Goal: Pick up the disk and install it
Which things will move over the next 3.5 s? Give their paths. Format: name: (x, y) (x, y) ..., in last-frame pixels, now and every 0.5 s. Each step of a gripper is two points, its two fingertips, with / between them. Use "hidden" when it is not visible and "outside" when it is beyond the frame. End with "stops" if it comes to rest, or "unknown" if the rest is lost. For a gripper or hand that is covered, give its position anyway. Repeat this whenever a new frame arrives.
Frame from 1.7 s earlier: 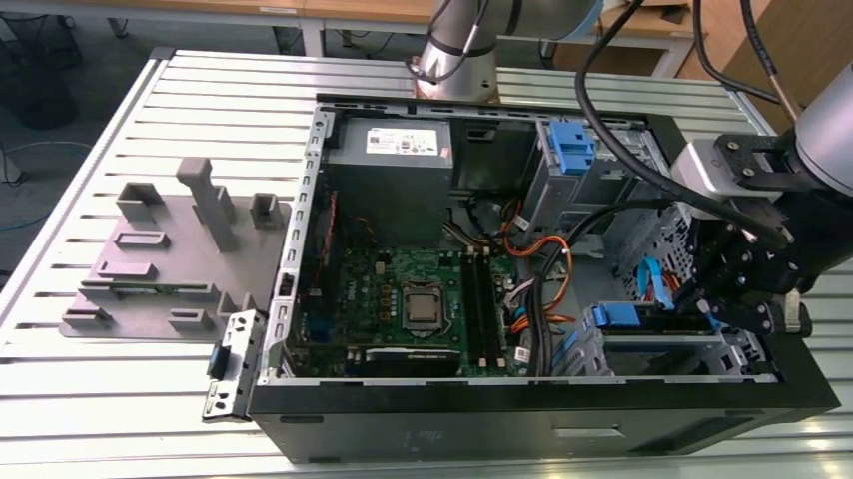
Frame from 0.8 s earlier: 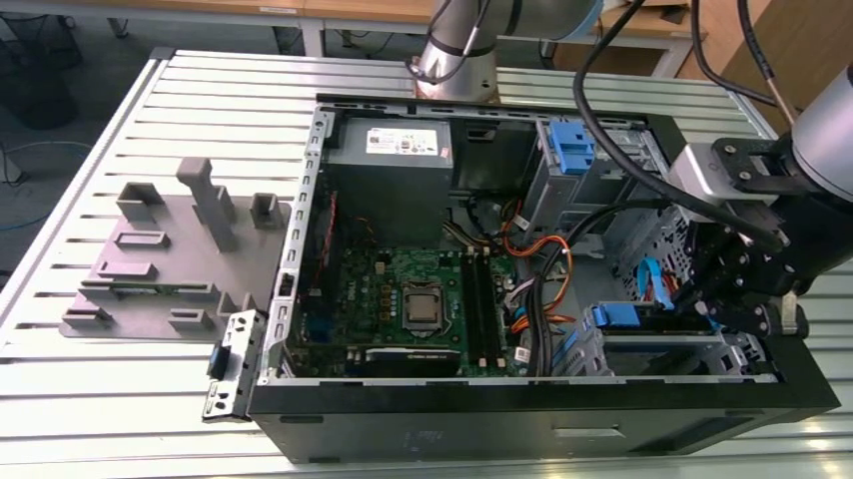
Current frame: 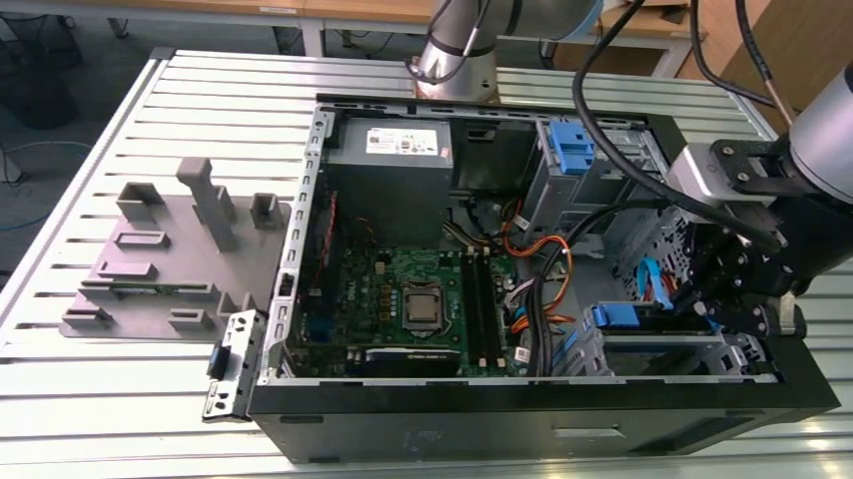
gripper: (682, 304)/(684, 311) (680, 301)/(685, 315) (682, 299)/(687, 313) (686, 294)/(692, 309) stops

